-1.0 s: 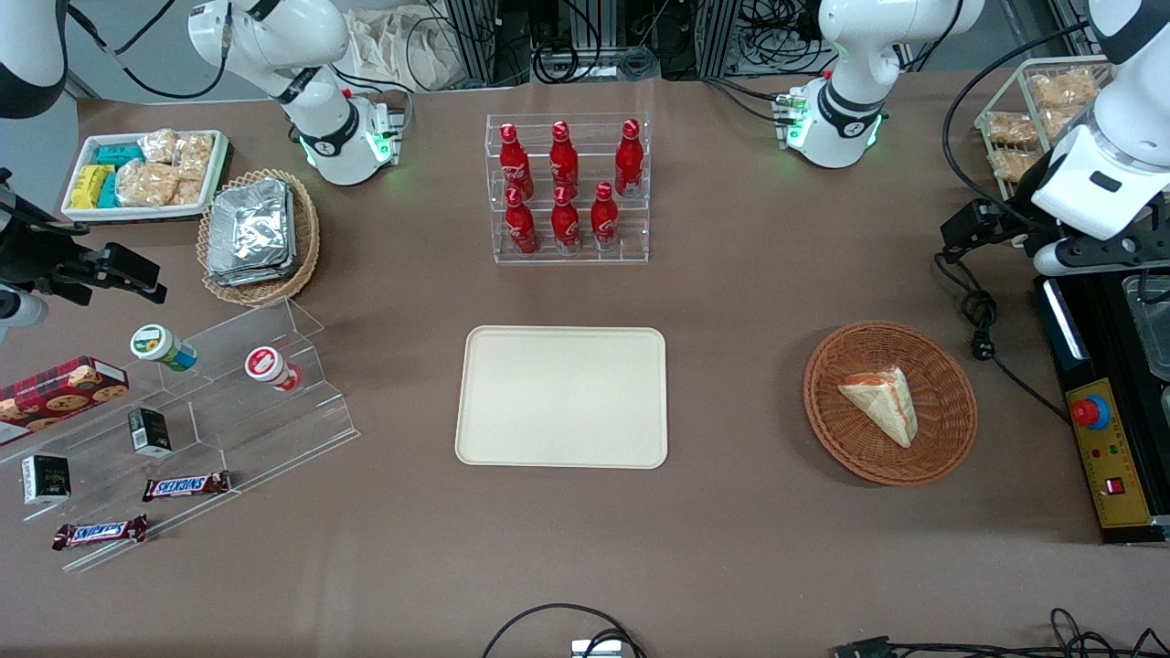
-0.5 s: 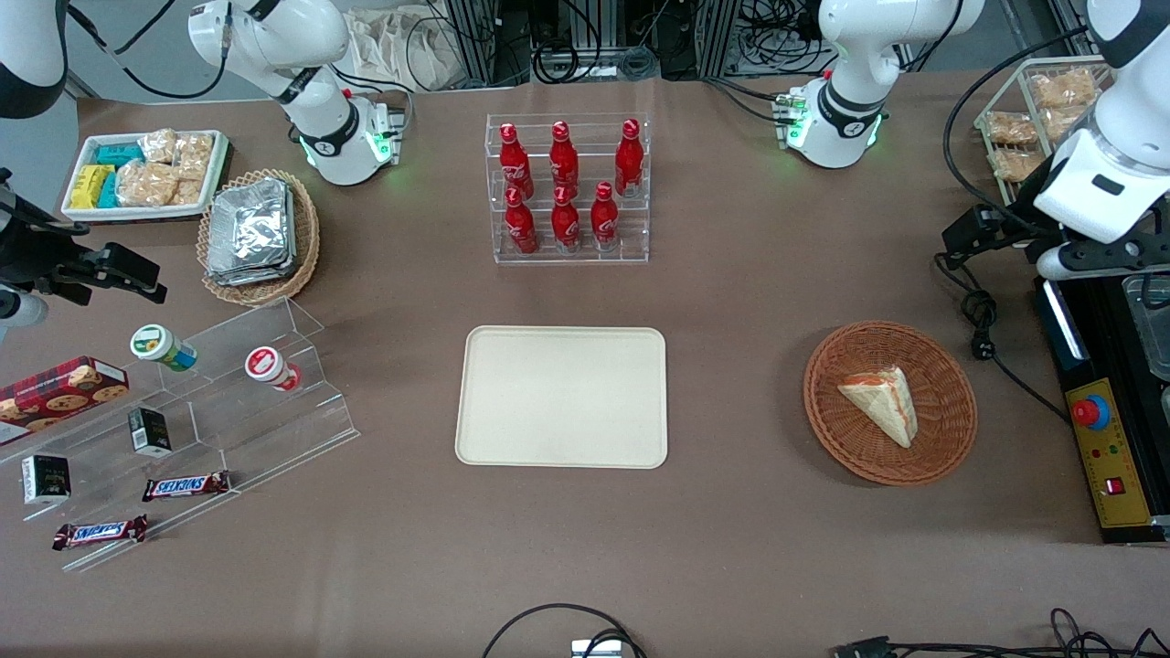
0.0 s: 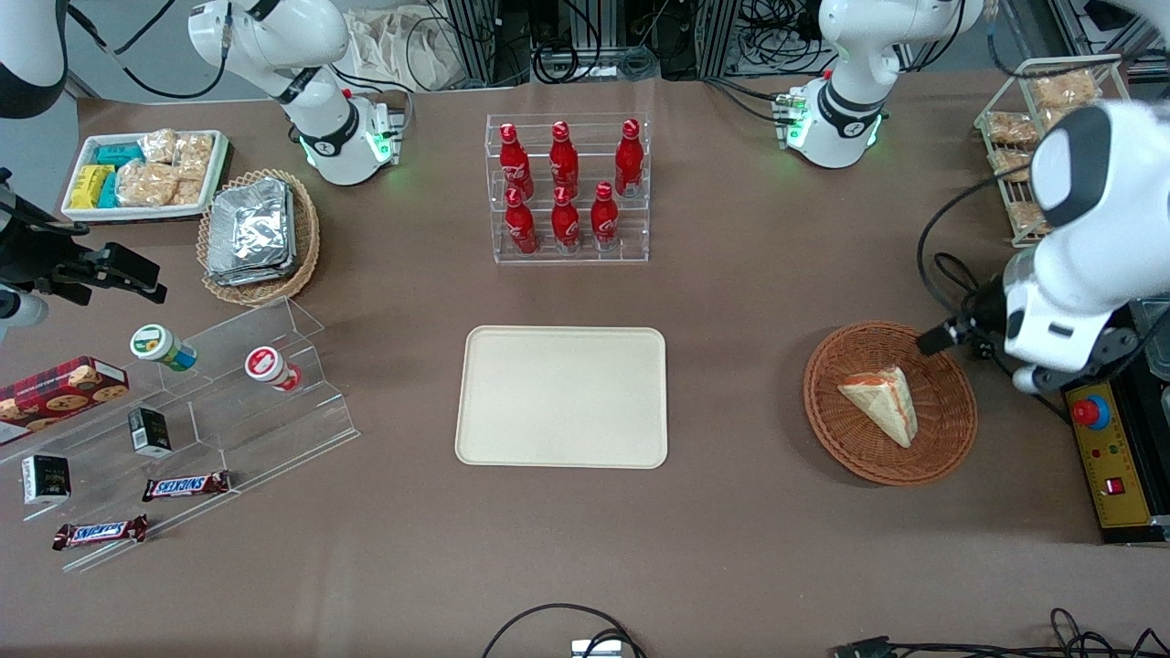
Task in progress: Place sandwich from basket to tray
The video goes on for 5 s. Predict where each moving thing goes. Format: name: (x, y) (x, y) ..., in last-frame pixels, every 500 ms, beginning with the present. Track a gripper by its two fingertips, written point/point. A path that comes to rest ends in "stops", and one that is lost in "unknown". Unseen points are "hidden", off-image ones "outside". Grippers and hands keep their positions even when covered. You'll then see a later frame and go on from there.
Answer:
triangular sandwich: (883, 402) (883, 402) (883, 402) (883, 402) (889, 404) (910, 386) (789, 361) hidden hidden (636, 422) (636, 422)
gripper: (923, 349)/(977, 322) (887, 390)/(926, 361) (872, 396)/(908, 367) (879, 399)/(901, 379) (887, 397)/(899, 386) (912, 370)/(923, 367) (797, 328)/(811, 328) (669, 367)/(680, 367) (633, 398)/(642, 399) (633, 406)/(644, 407) (610, 415)/(657, 417)

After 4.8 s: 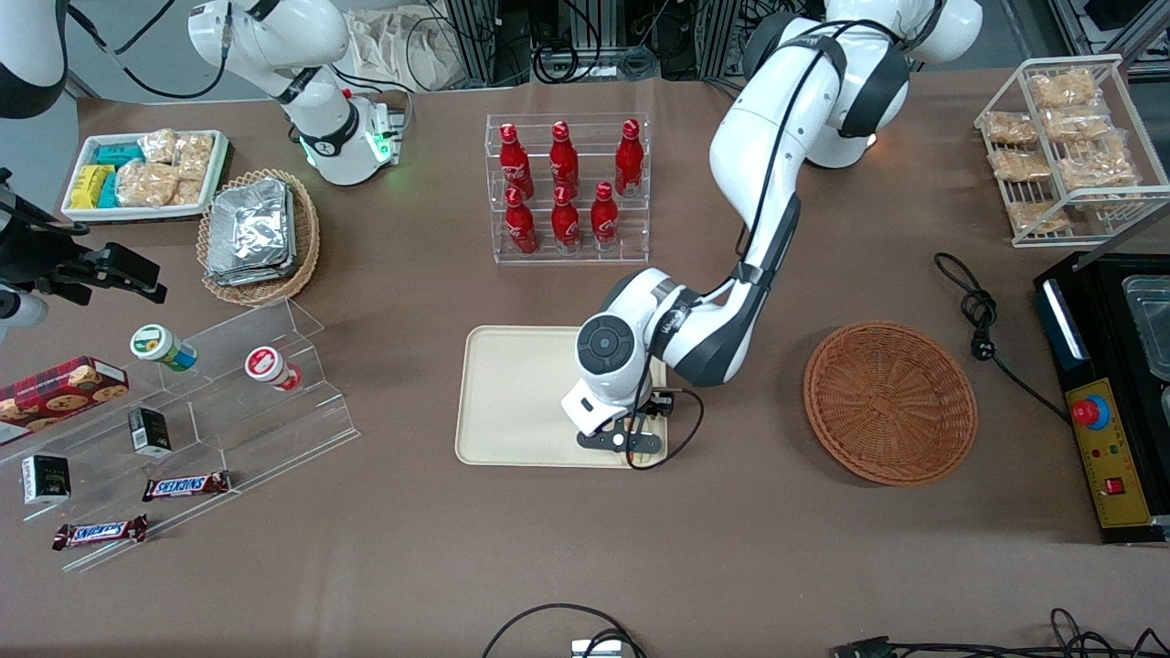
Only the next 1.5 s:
gripper: (620, 412)/(652, 414) (621, 423)/(676, 421) (776, 426)/(840, 417) (909, 371)/(971, 357)

